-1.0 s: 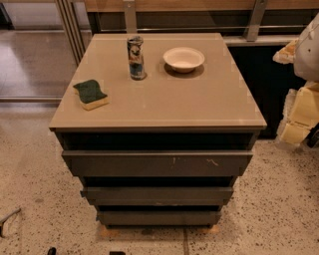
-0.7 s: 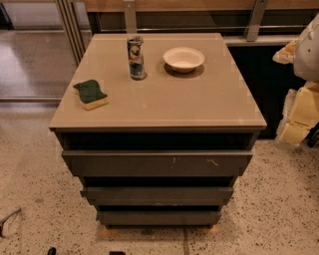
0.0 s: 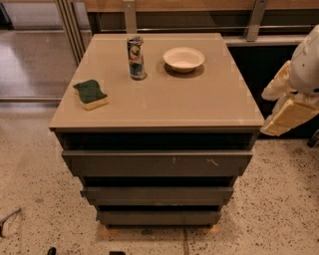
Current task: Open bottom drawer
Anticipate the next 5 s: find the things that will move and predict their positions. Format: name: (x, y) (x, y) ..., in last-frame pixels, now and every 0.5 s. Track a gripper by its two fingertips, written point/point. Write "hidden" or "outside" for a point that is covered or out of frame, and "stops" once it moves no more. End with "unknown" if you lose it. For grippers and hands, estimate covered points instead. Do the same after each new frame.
robot gripper: (262, 96)/(261, 131) (242, 139)/(242, 160) (222, 183)/(223, 188) (221, 192)/(222, 197) (220, 202)/(221, 207) (211, 213)/(212, 218) (208, 220)/(210, 225) (205, 224)/(207, 228) (198, 229)/(199, 234) (194, 230)/(196, 237) (190, 231)/(192, 240)

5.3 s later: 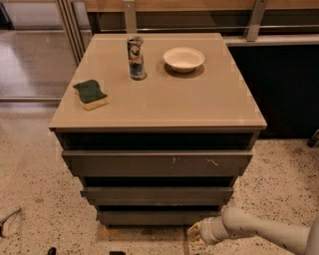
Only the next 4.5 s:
robot gripper: (187, 232)/(190, 242) (186, 223)/(189, 247) (185, 214)/(189, 251) (183, 207)/(187, 253) (181, 207)/(185, 251) (179, 207)/(183, 250) (179, 207)/(182, 250) (179, 208)/(182, 251) (180, 209)/(183, 253) (181, 213)/(186, 253)

